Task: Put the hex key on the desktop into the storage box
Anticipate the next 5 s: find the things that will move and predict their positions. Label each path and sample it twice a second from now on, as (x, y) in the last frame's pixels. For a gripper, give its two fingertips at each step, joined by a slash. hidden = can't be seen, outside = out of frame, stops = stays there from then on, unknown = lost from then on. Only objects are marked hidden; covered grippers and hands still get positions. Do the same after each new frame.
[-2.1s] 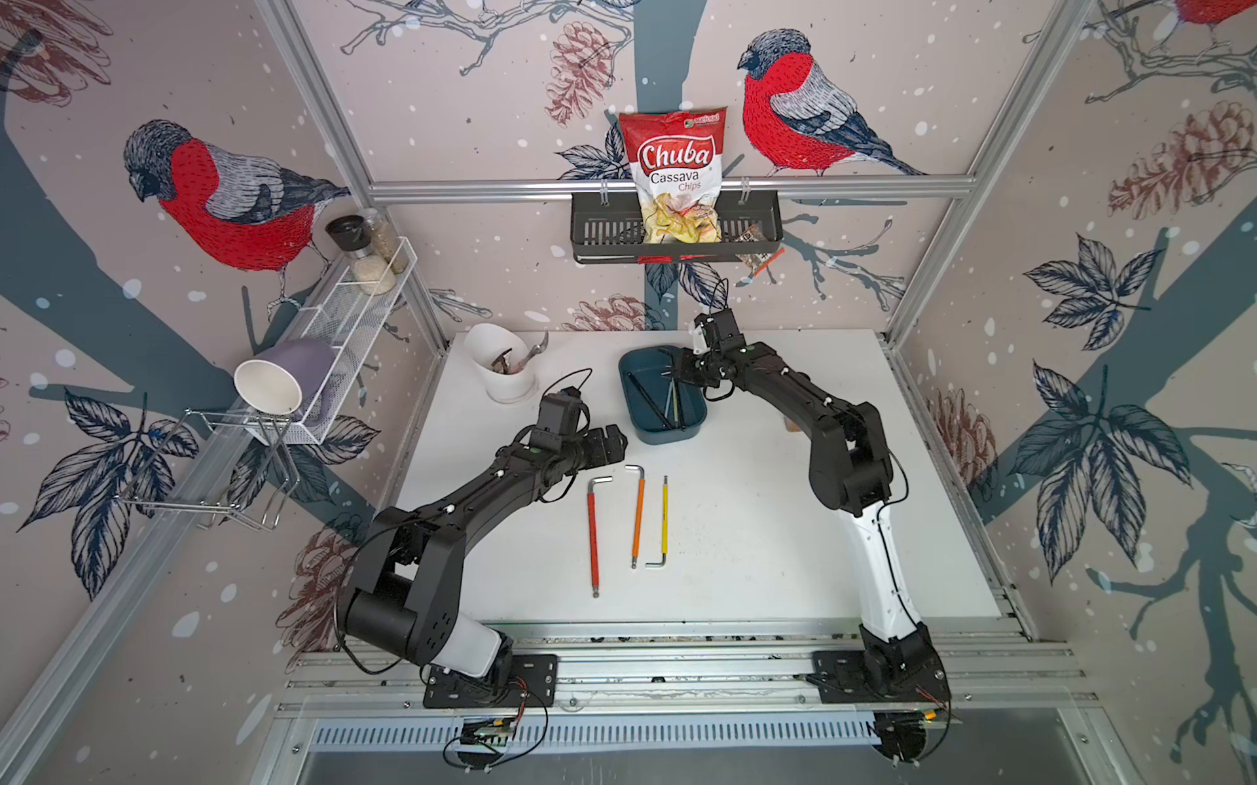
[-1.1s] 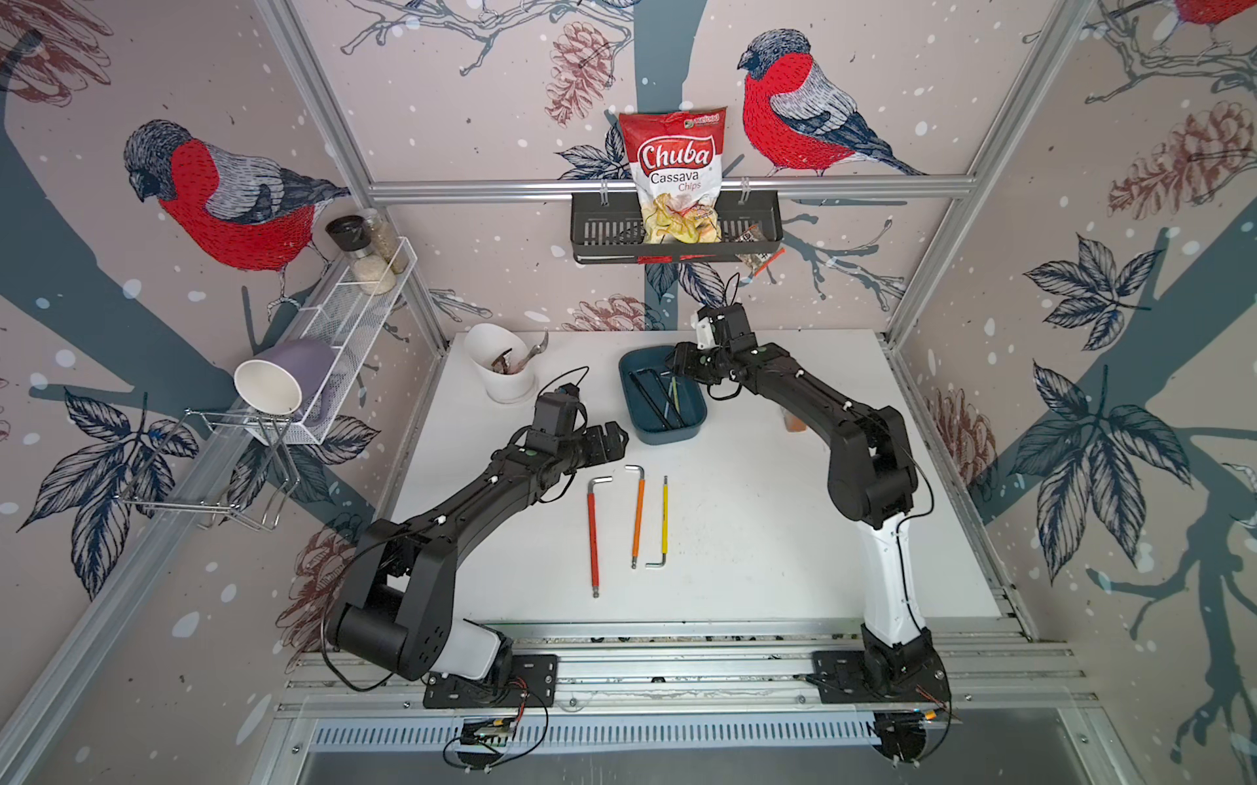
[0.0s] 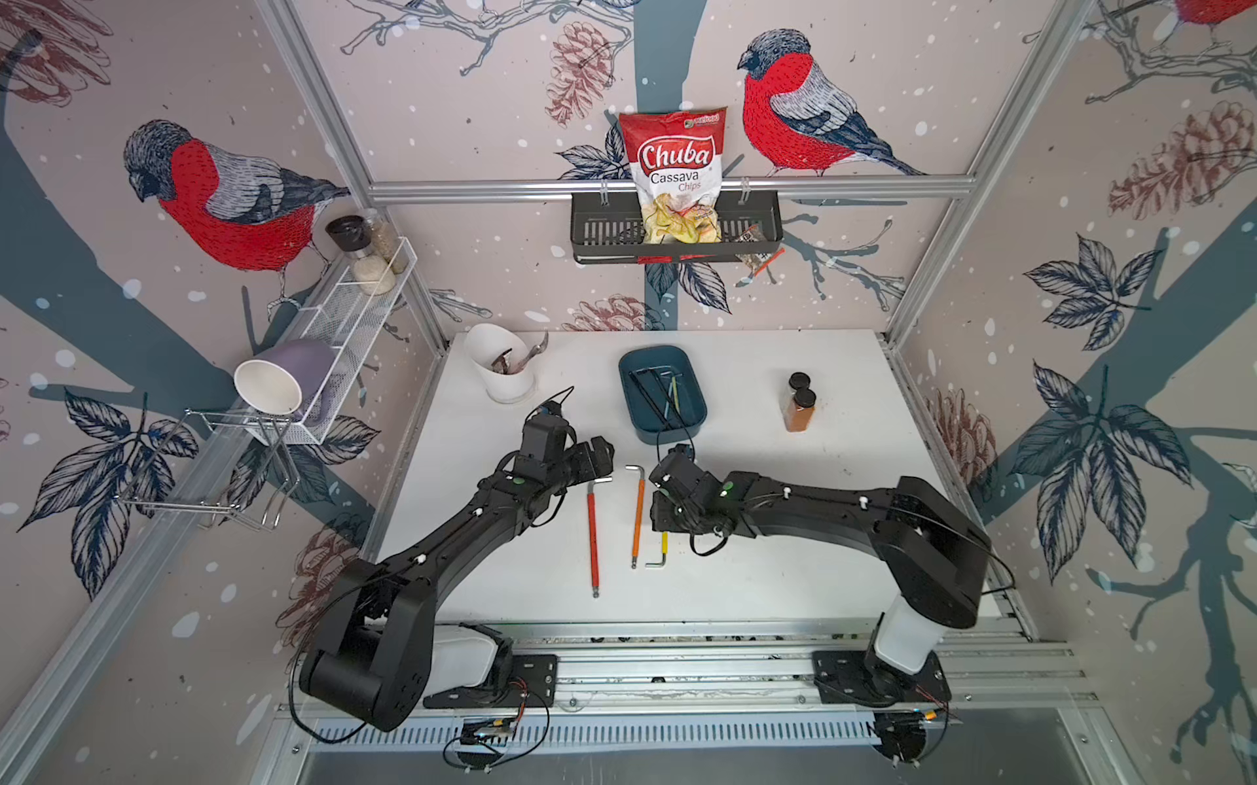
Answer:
yellow hex key: (664, 520) (664, 520) (664, 520) (662, 518) (667, 509) (686, 493) (695, 453) (686, 385) (672, 383) (666, 398) (666, 398)
robot's left gripper: (573, 460)/(612, 449) (572, 464)/(611, 452) (573, 464)/(612, 453) (573, 456)/(612, 445) (575, 460)/(614, 449) (582, 458)/(620, 446) (594, 453)/(632, 441) (599, 441)/(636, 429) (594, 438)/(632, 427) (589, 444)/(627, 432) (576, 455)/(615, 443)
robot's right gripper: (652, 513)/(677, 514) (658, 518)/(682, 517) (655, 524)/(676, 522) (660, 521)/(673, 519) (662, 508)/(666, 509) (693, 498)/(696, 499) (692, 441)/(695, 442) (683, 374)/(685, 374) (668, 369)/(671, 370) (662, 374)/(678, 379) (659, 393)/(679, 396)

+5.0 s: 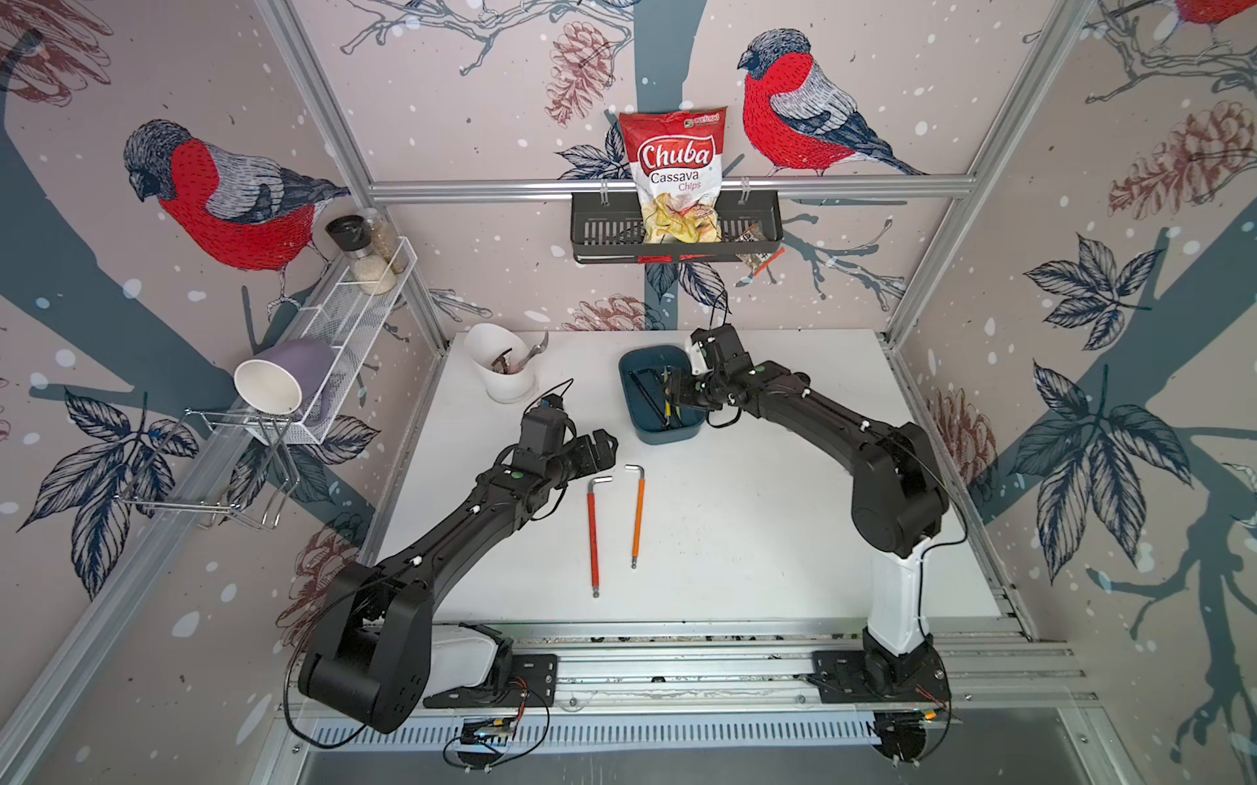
orange hex key: (638, 514) (638, 514) (643, 515) (665, 515) (668, 516) (681, 504) (694, 440) (681, 393) (677, 394) stops
robot's left gripper: (576, 455)/(615, 443) (558, 460)/(596, 444) (544, 466)/(583, 450) (546, 469)/(585, 452) (553, 470)/(591, 452) (572, 466)/(610, 449) (596, 444)/(633, 435) (574, 439)/(614, 429) (552, 454)/(593, 439) (561, 451)/(600, 436) (542, 446)/(582, 431)
robot's right gripper: (659, 393)/(679, 396) (639, 490)/(666, 489) (627, 511)/(654, 507) (659, 518)/(686, 515) (652, 509)/(663, 507) (678, 500)/(682, 500) (695, 419)/(698, 419) (669, 364)/(673, 365) (671, 367)/(675, 369) (666, 357)/(686, 363) (635, 430)/(661, 430)

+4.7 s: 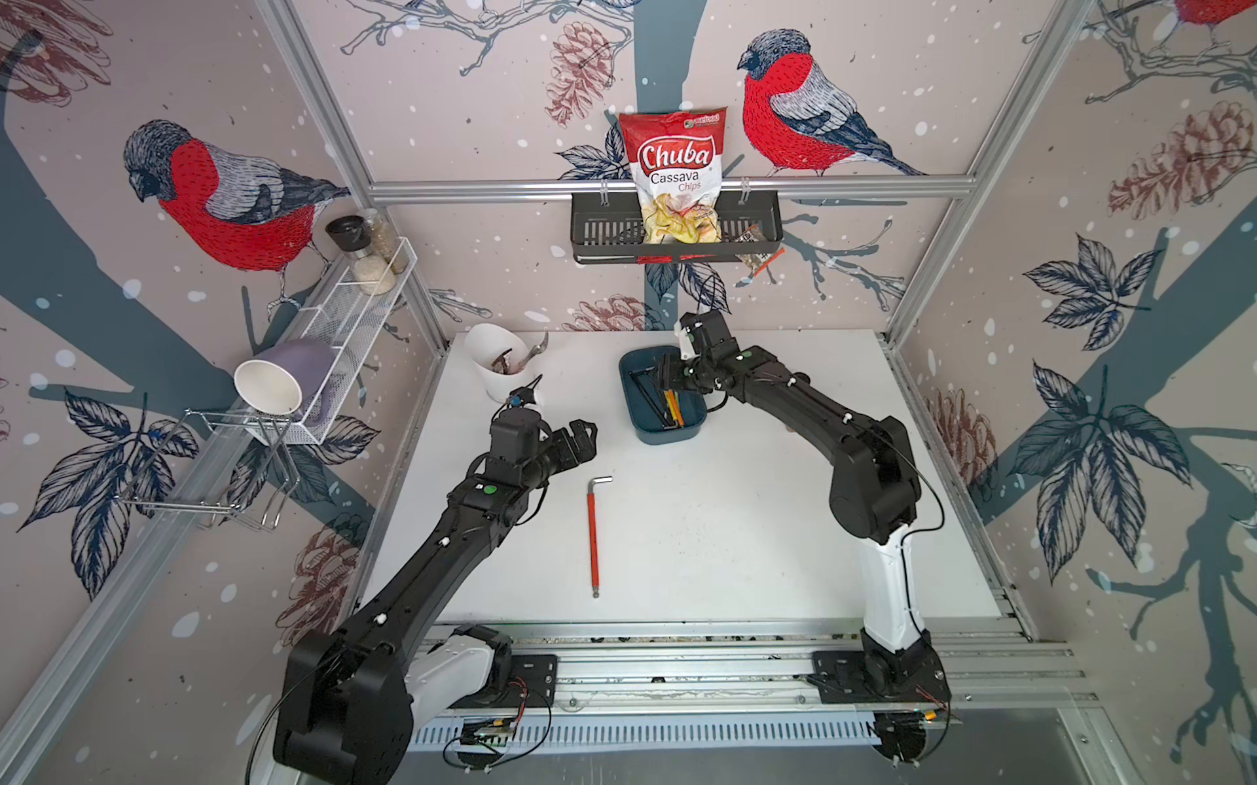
red hex key: (593, 536) (593, 536) (593, 536) (593, 536) (601, 533) (616, 512) (631, 479) (646, 447) (663, 407) (675, 378) (673, 378)
robot's left gripper: (554, 442)/(594, 427) (527, 441)/(566, 422) (508, 447)/(548, 426) (504, 448)/(543, 426) (500, 449)/(539, 426) (510, 447)/(548, 425) (529, 428)/(568, 407) (529, 426)/(569, 406) (536, 428)/(576, 409) (552, 429)/(591, 412) (563, 431)/(603, 415)
robot's right gripper: (651, 375)/(674, 378) (612, 460)/(639, 460) (576, 509)/(600, 506) (581, 535)/(604, 528) (602, 533)/(608, 532) (624, 528)/(630, 527) (631, 486)/(636, 485) (640, 447)/(645, 447) (656, 399)/(661, 399) (668, 364)/(673, 365) (668, 368)/(672, 369)

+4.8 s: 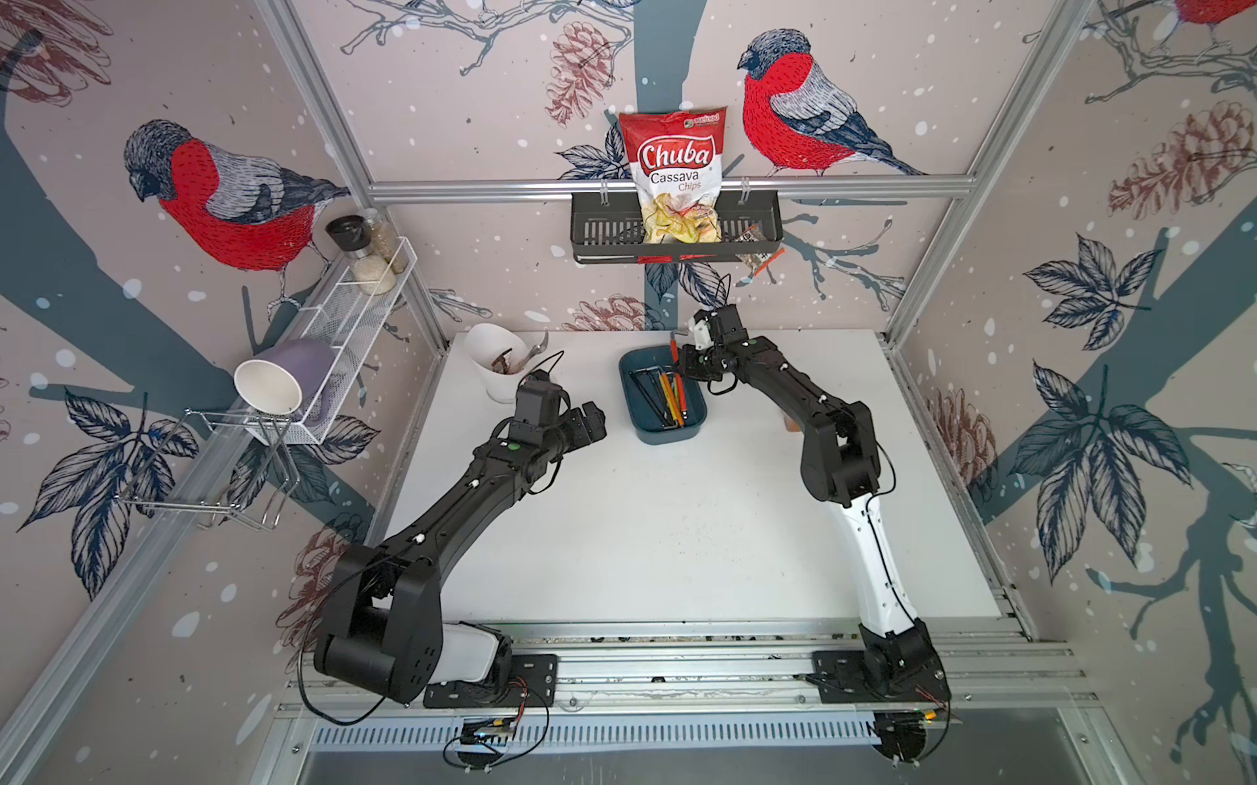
yellow hex key: (666, 398) (665, 399) (669, 401) (695, 406) (721, 410) (723, 410) (725, 410) (736, 410) stops
orange hex key: (670, 396) (670, 398) (675, 399) (702, 403) (729, 406) (731, 406) stops
red hex key: (678, 375) (667, 382) (663, 388) (686, 388) (709, 387) (709, 389) (709, 391) (713, 389) (719, 375) (719, 394) (715, 402)
teal storage box: (662, 392) (661, 394) (665, 395) (689, 398) (713, 400) stops
robot's left gripper: (562, 431)/(602, 415) (562, 431)/(602, 416) (558, 434)/(598, 418) (532, 426)/(576, 412) (515, 432)/(561, 419) (519, 425)/(564, 413) (525, 430)/(569, 418) (527, 434)/(571, 423) (529, 434)/(573, 423) (531, 435)/(575, 425) (510, 445)/(556, 432)
robot's right gripper: (672, 367)/(676, 368) (662, 371)/(666, 372) (649, 383)/(662, 386) (670, 379)/(705, 381) (687, 393)/(725, 391) (717, 380)/(740, 387) (707, 377)/(724, 383) (707, 374)/(713, 376) (713, 361)/(719, 363) (715, 383)/(721, 385) (706, 371)/(747, 381)

